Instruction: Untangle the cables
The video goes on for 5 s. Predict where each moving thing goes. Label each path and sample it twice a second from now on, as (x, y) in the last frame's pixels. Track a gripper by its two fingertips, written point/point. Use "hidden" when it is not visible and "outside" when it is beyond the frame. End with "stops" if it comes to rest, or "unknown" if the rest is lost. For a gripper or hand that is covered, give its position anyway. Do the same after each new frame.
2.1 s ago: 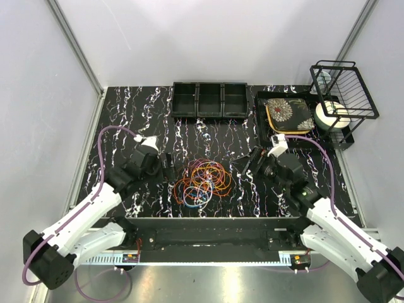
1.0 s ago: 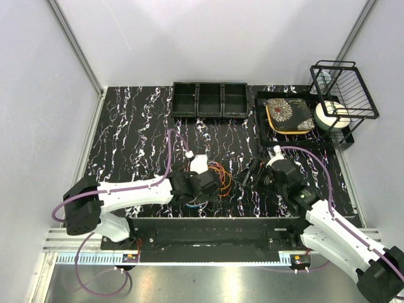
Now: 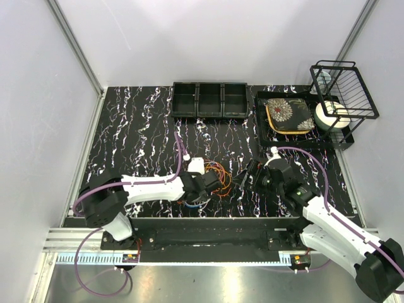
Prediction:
white cable: (198, 193) (196, 151) (194, 131) (197, 178) (203, 172) (206, 166) (216, 137) (225, 108) (231, 91) (234, 83) (236, 88)
robot's left gripper: (196, 195)/(201, 195) (214, 169)/(214, 169) (189, 149)/(189, 149) (200, 165)/(200, 165) (200, 168)/(200, 168) (194, 167)/(210, 169) (170, 181)/(193, 182) (143, 170)/(168, 172) stops
robot's right gripper: (233, 180)/(247, 187) (233, 181)/(248, 187) (237, 172)/(250, 176) (225, 170)/(236, 175) (216, 163)/(223, 168) (214, 154)/(214, 154) (240, 99)/(240, 99) (240, 96)/(240, 96) (243, 68)/(243, 68) (244, 73)/(244, 73) (251, 83)/(251, 83)

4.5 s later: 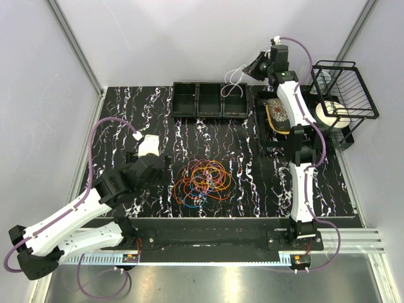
white cable: (234, 83) (236, 88) (238, 93) (236, 98) (235, 104) stops
orange cable: (200, 186) (200, 186) (200, 186) (200, 186) (200, 186) (200, 186) (200, 186) (201, 186) (203, 181) (191, 151) (206, 170)
blue cable: (199, 194) (199, 194) (199, 194) (199, 194) (199, 194) (199, 194) (199, 194) (199, 193) (197, 184) (193, 165) (202, 175)
robot's left gripper: (143, 168)/(167, 171) (143, 168)/(167, 171) (143, 168)/(168, 171) (143, 168)/(168, 171) (150, 168)/(173, 171) (185, 181)/(203, 183) (191, 187)/(203, 187) (194, 190)/(200, 190) (203, 170)/(203, 170) (189, 147)/(189, 147) (205, 171)/(205, 171)
robot's right gripper: (244, 71)/(244, 71) (250, 83)/(250, 83) (255, 79)/(255, 79) (241, 74)/(257, 80) (243, 89)/(257, 97) (234, 138)/(247, 145) (235, 143)/(247, 151) (235, 149)/(246, 156) (236, 148)/(247, 155) stops

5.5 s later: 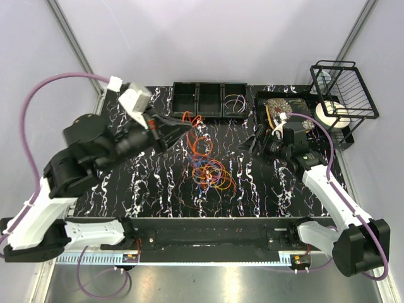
orange cable: (199, 140) (199, 176) (201, 175) (202, 172) (204, 171) (204, 170) (206, 170) (209, 168) (213, 164) (221, 158) (224, 156)
blue cable: (202, 172) (194, 196) (198, 194) (201, 192) (201, 192) (201, 192) (201, 192) (201, 192) (201, 192) (208, 187) (210, 185)
robot's left gripper: (194, 125)/(194, 125) (208, 168)/(208, 168) (210, 152)/(210, 152) (216, 139)/(216, 139) (224, 141)/(224, 141) (219, 131)/(219, 131) (225, 134)/(225, 134) (230, 133)/(230, 133) (211, 145)/(225, 141) (185, 176)/(200, 176) (199, 171)/(213, 171)
robot's right gripper: (238, 148)/(251, 156) (236, 148)/(248, 156) (230, 146)/(236, 150) (227, 147)/(233, 145) (224, 142)/(231, 136) (222, 143)/(229, 136) (219, 139)/(227, 132) (218, 135)/(221, 133) (223, 132)/(223, 132) (232, 124)/(232, 124) (234, 124)/(234, 124)

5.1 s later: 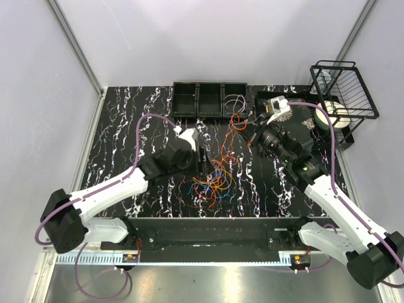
orange cable: (225, 155) (225, 155) (225, 155) (231, 133) (248, 103) (252, 109) (239, 117) (239, 118) (242, 119) (241, 117) (240, 121)
blue cable: (210, 185) (210, 185) (212, 186) (218, 187) (229, 189) (237, 192) stops
robot's left gripper: (201, 169)/(214, 169) (207, 163)/(219, 164) (213, 166)/(214, 166) (209, 170)/(212, 170) (202, 175)/(212, 176) (200, 175)/(216, 176) (197, 173)/(214, 174) (199, 167)/(216, 168) (211, 164)/(228, 165) (221, 169)/(237, 166) (228, 170)/(237, 166)
robot's right gripper: (234, 124)/(234, 124) (234, 125)/(234, 125) (235, 125)/(235, 125) (239, 113)/(239, 113) (266, 46)/(266, 46) (267, 49)/(267, 49) (249, 73)/(249, 73) (249, 71)/(249, 71) (247, 74)/(247, 74) (247, 75)/(247, 75) (248, 77)/(248, 77)

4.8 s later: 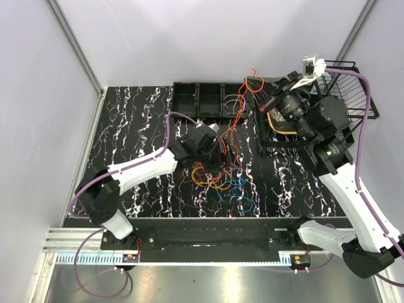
orange cable: (241, 118) (239, 124) (236, 129) (224, 133) (218, 144) (218, 148) (219, 148) (219, 148) (220, 148) (220, 148) (218, 145)
robot's left gripper: (223, 171)/(239, 166) (234, 170)/(234, 170) (223, 155)/(223, 155) (216, 138)/(216, 138) (212, 135)/(212, 135) (210, 136)/(210, 136) (210, 136)/(210, 136) (210, 136)/(210, 136) (209, 136)/(209, 136) (209, 136)/(209, 136) (205, 137)/(216, 137)
robot's right gripper: (247, 77)/(247, 77) (248, 79)/(248, 79) (244, 94)/(244, 94) (224, 110)/(224, 110) (215, 125)/(215, 125) (211, 128)/(211, 128) (208, 128)/(208, 128) (208, 129)/(208, 129) stops

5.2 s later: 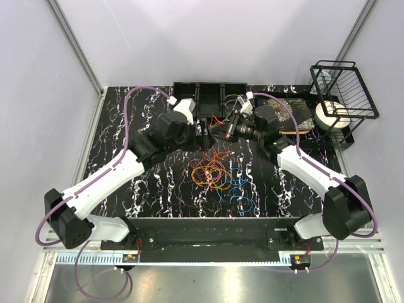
orange cable: (217, 144) (224, 130) (227, 94) (226, 55) (216, 70) (208, 90) (209, 96) (208, 87) (208, 85) (209, 93) (207, 100)
robot's left gripper: (195, 141)/(214, 141) (154, 152)/(176, 150) (129, 164)/(153, 162) (129, 168)/(152, 166) stops
robot's right gripper: (207, 132)/(207, 132) (219, 121)/(219, 121) (222, 70)/(222, 70) (218, 31)/(218, 31) (211, 53)/(211, 53) (202, 70)/(202, 70) (204, 78)/(204, 78) (201, 54)/(201, 54) (201, 49)/(201, 49) (204, 70)/(204, 70) (203, 96)/(203, 96)

